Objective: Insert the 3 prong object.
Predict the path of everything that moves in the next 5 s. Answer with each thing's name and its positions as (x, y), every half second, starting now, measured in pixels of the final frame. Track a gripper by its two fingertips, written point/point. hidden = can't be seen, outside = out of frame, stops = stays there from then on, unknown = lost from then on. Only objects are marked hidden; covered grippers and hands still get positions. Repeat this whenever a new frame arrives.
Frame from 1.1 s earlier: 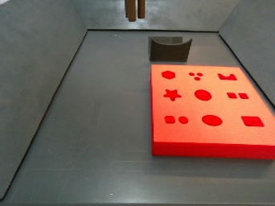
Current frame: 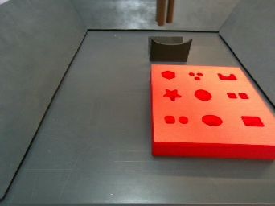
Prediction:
brown three-prong peg: (165, 5) (180, 14) (192, 21) (202, 27) (212, 32) (214, 38) (211, 43) (207, 48) (213, 44) (211, 50) (212, 49)
gripper: outside (193, 1)/outside (206, 12)/(186, 10) (216, 19)/(197, 16) (223, 30)/(204, 28) (225, 35)/(206, 35) (224, 38)/(206, 39) (217, 45)/(201, 48) (221, 38)/(206, 42) (221, 49)/(207, 52) (220, 45)/(205, 47)

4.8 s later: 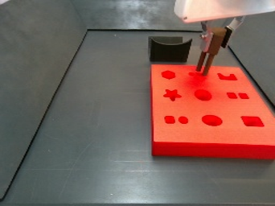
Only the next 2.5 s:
brown three-prong peg: (212, 49) (212, 48) (206, 49) (205, 53) (201, 59) (199, 63)
gripper: (221, 46)/(206, 49) (221, 45)/(206, 48) (215, 46)/(200, 49) (214, 50)/(198, 53) (210, 55)/(195, 58) (204, 70)/(190, 73)

